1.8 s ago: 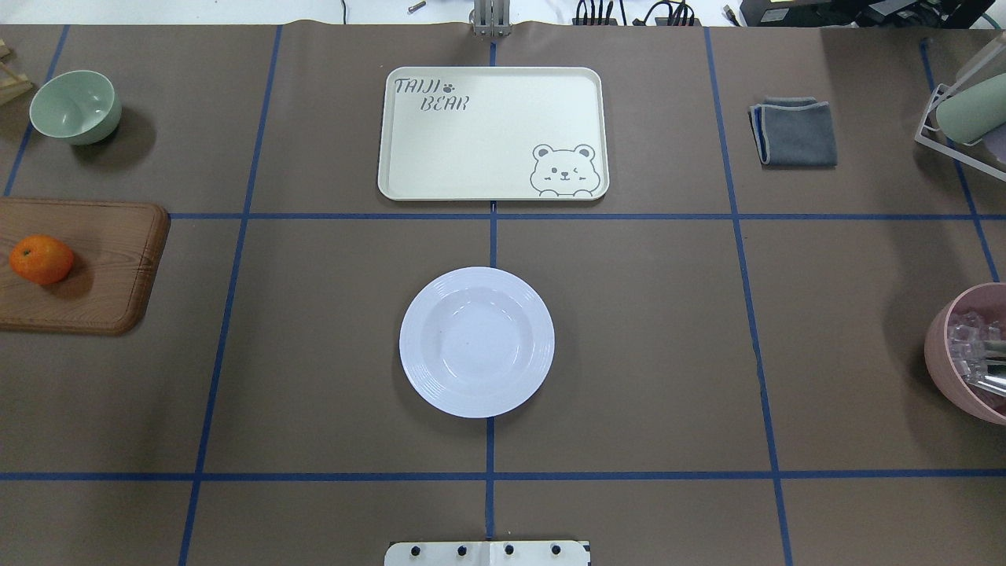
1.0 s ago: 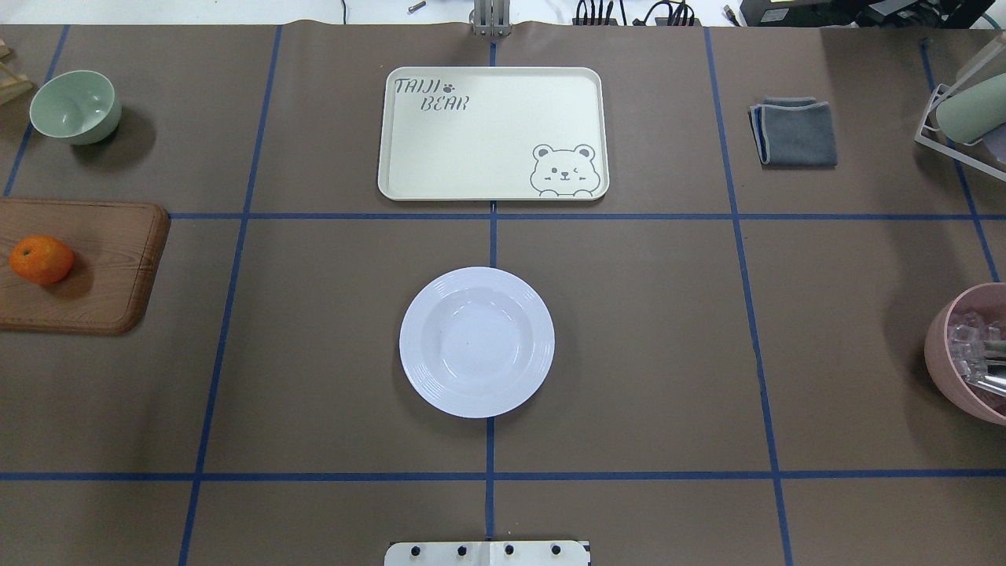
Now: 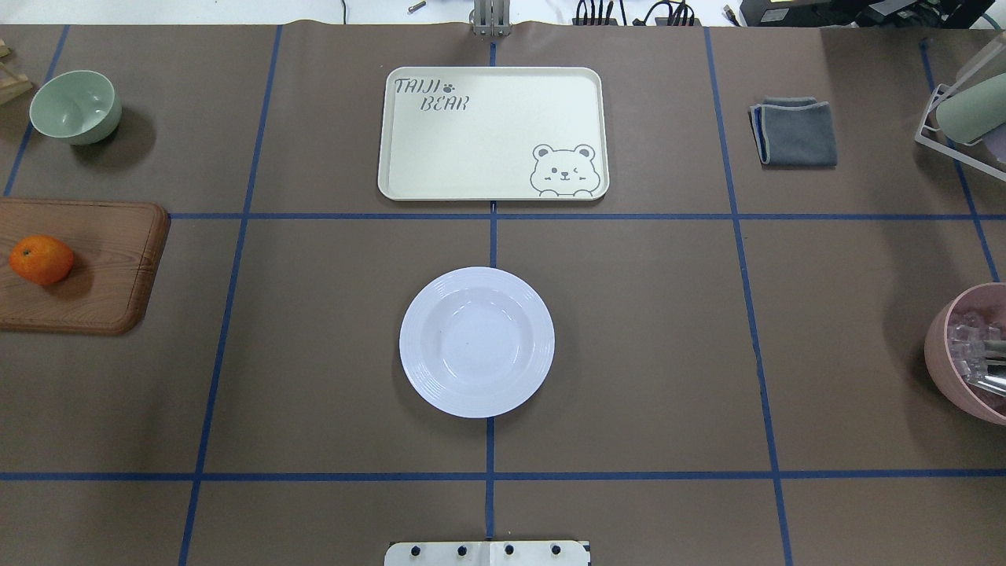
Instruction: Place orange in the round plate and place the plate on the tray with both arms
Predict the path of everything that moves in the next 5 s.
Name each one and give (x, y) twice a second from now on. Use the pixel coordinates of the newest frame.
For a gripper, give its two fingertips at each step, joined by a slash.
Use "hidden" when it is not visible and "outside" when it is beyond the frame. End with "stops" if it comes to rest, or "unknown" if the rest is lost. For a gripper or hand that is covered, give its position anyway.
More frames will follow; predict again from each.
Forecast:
orange: (41, 259) (41, 259) (41, 259) (41, 259) (41, 259) (41, 259) (41, 259) (41, 259) (50, 258) (126, 227) (318, 271)
robot's left gripper: outside outside outside outside/(2, 210) outside/(37, 225) (2, 242)/(59, 243) (15, 258)/(71, 260) (15, 264)/(70, 267) (35, 263)/(76, 264) (99, 227)/(144, 224) (311, 275)/(358, 262)

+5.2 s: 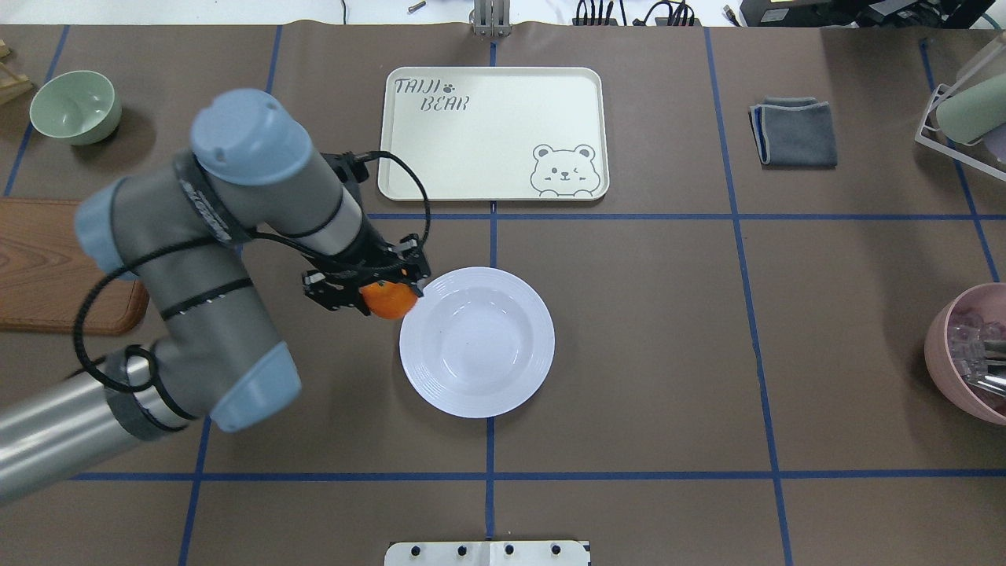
orange: (388, 294) (443, 323) (479, 343) stops
robot's left gripper: (369, 308)/(416, 293) (455, 355)/(500, 340) (457, 358)/(501, 344) (457, 357)/(500, 344) (454, 357)/(507, 341) (444, 341)/(504, 325) (344, 257)/(406, 250) (169, 166)/(235, 159) (43, 131)/(112, 129) (10, 138)/(80, 135) (1, 137)/(72, 134)
robot's right gripper: outside outside outside outside outside outside (921, 175)/(978, 182) (812, 186)/(866, 200) (690, 205)/(739, 228) (573, 245)/(620, 271) (538, 273)/(576, 302)

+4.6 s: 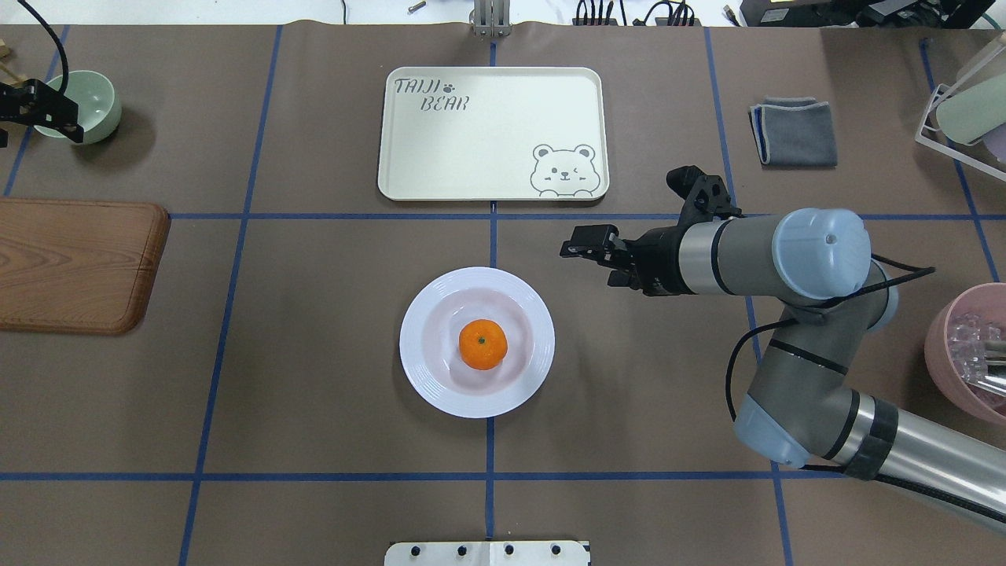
orange: (483, 343) (483, 343) (482, 343) (481, 343) (479, 344) (476, 344) (471, 344) (467, 344) (452, 339) (437, 332) (431, 330)
round white plate: (476, 341) (476, 341) (476, 341) (474, 341) (472, 341) (470, 341) (466, 341) (462, 341) (448, 337) (434, 330) (428, 329)
robot's right gripper: (562, 250)/(606, 278) (534, 280)/(571, 308) (531, 295)/(568, 322) (521, 306)/(559, 333) (508, 316)/(546, 343) (490, 324)/(527, 352) (484, 326)/(522, 355) (482, 325)/(519, 353) (481, 327)/(503, 345) (474, 323)/(492, 338) (473, 324)/(483, 332)

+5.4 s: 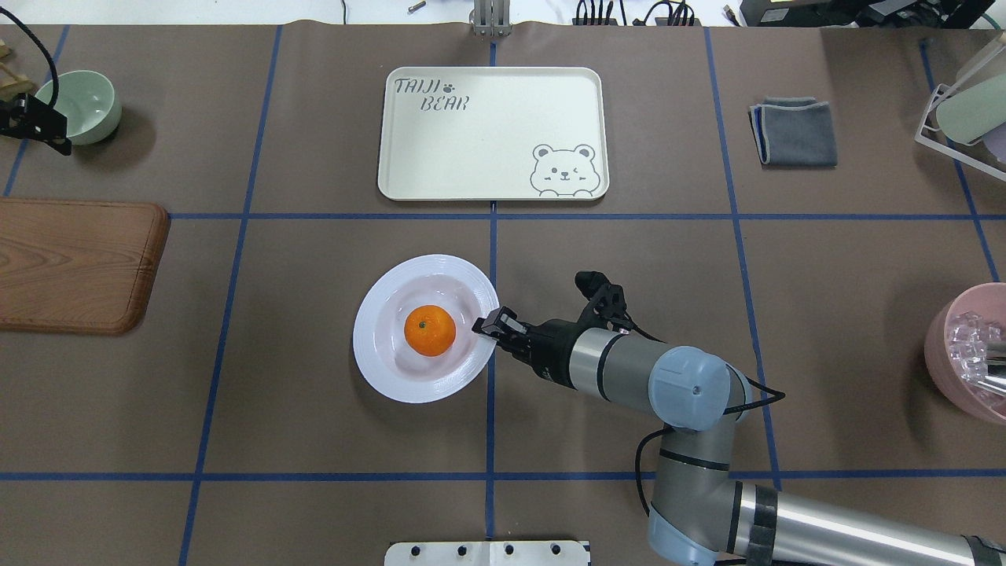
orange: (429, 330) (423, 327) (399, 315) (395, 284) (417, 215) (454, 146) (488, 103) (481, 109) stops
round white plate: (426, 329) (424, 327) (421, 323) (416, 294) (438, 227) (472, 158) (500, 112) (494, 120) (494, 131) stops
robot's right gripper: (472, 324)/(481, 332) (472, 322)/(478, 327) (466, 320)/(469, 322) (462, 296)/(463, 298) (488, 226)/(489, 228) (528, 147)/(528, 149) (535, 128)/(536, 130) (527, 138)/(527, 140) (533, 150)/(549, 176) (594, 146)/(637, 176) (772, 133)/(824, 148)

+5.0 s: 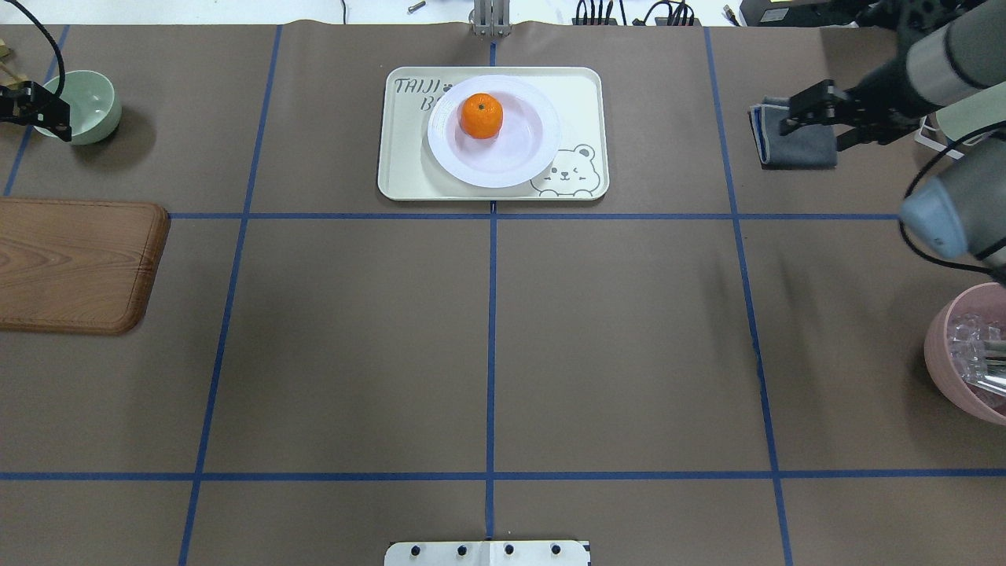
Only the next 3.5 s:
robot's left gripper: outside/(65, 134) outside/(61, 147) outside outside outside outside outside outside
robot's right gripper: (782, 134)/(834, 148) (983, 184)/outside outside outside outside outside stops

